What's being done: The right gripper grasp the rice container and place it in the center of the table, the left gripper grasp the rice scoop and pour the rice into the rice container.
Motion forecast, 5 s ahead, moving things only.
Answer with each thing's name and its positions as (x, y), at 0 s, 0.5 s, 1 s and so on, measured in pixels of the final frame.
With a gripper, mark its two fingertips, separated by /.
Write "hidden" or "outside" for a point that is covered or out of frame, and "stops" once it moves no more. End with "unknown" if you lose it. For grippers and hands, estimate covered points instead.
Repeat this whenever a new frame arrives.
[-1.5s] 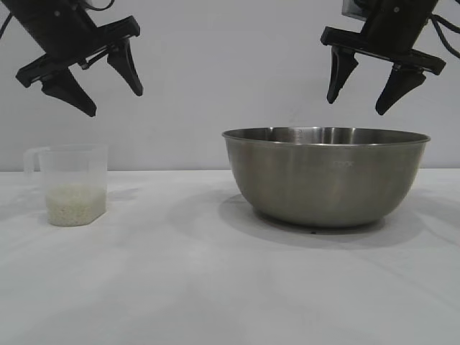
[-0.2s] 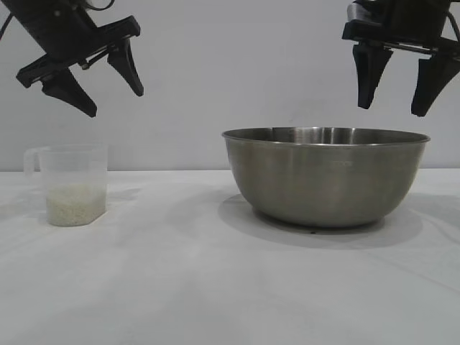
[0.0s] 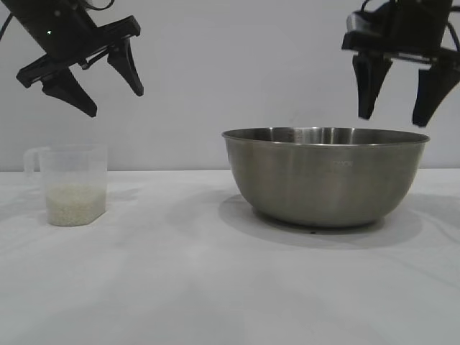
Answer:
stainless steel bowl: (326, 175) (318, 173) (310, 172) (253, 176) (230, 180) stops
robot's right gripper: (373, 127)/(408, 132) (379, 180)/(398, 183) (378, 180)/(378, 180) (329, 181)/(329, 181) (306, 180)/(310, 181) (282, 147)/(315, 157) (338, 80)/(371, 83) outside outside stops

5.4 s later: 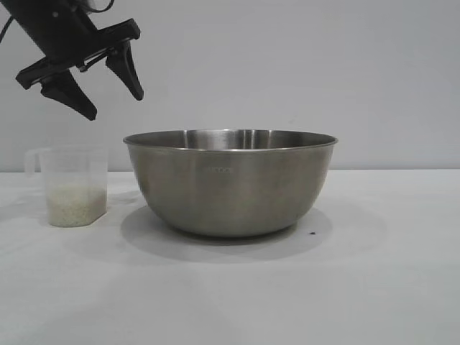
robot's left gripper: (112, 120)/(143, 106) (112, 120)/(143, 106) (92, 86)/(124, 75) (15, 28)/(53, 17) outside outside outside outside outside outside/(1, 151) outside/(0, 164)

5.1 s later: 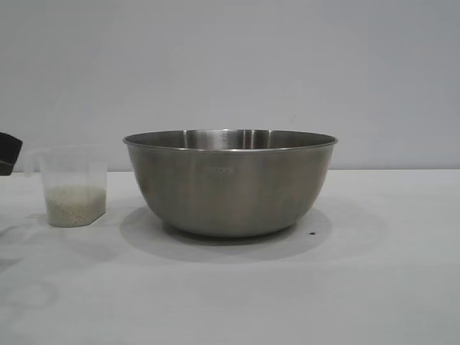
clear plastic measuring cup: (73, 183) (74, 184) (75, 184) (93, 183) (111, 176) (103, 135) (163, 73) (187, 75) (197, 77) (204, 81) (199, 82)
white rice: (75, 206) (77, 206) (77, 205) (95, 203) (111, 196) (101, 153) (159, 89) (182, 94) (193, 99) (206, 117) hidden
robot's left gripper: outside/(4, 171) (11, 174)/(32, 177) (21, 178)/(30, 179) (54, 176)/(65, 178) (90, 170)/(90, 170) (84, 115)/(84, 115) (158, 40)/(158, 40) (206, 34)/(206, 34) (217, 39)/(217, 39) (236, 37)/(236, 37) (236, 37)/(236, 37)

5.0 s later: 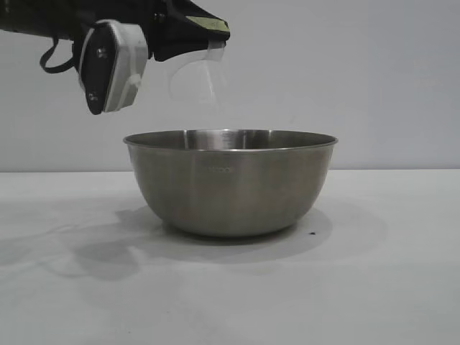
clear plastic measuring cup: (199, 82) (198, 81) (208, 78) (185, 63) (118, 84) (72, 119) (72, 181) (79, 182) stops
robot's left gripper: (236, 37)/(236, 37) (237, 36)/(237, 36) (236, 35)/(236, 35) (195, 21)/(195, 21) (93, 77)/(93, 77) (33, 114)/(33, 114) (41, 200)/(42, 199) outside/(4, 222) outside outside outside/(6, 238)

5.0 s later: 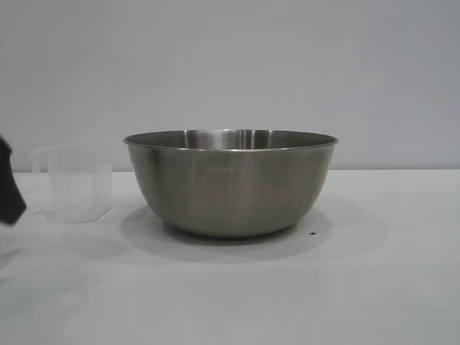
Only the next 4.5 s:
robot's left gripper: outside/(8, 225) outside outside stops

